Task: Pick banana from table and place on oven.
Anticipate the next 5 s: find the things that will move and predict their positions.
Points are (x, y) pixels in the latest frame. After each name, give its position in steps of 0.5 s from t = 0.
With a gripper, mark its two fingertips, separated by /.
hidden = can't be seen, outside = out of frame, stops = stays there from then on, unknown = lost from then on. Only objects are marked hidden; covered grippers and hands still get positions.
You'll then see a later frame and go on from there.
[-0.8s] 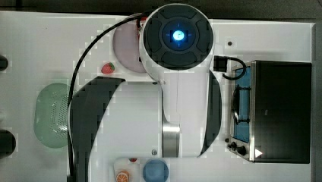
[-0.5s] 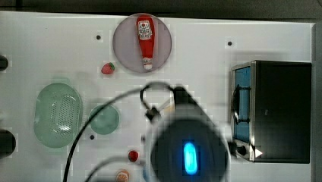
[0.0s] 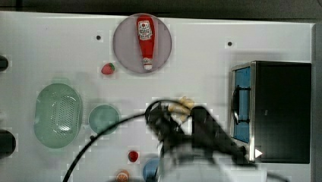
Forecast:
peeled yellow toy banana: (180, 109) hidden (180, 109) (180, 109) (180, 109) hidden hidden hidden (246, 102) hidden hidden
gripper: (191, 146)/(165, 114) (184, 119)/(168, 97) (183, 115)/(170, 96) (182, 116)/(170, 99) (180, 119)/(172, 108) (181, 113)/(177, 106) (182, 102)/(176, 95) (200, 100)/(193, 90) (258, 107)/(251, 95) (293, 130)/(286, 120) (287, 127)/(279, 117)

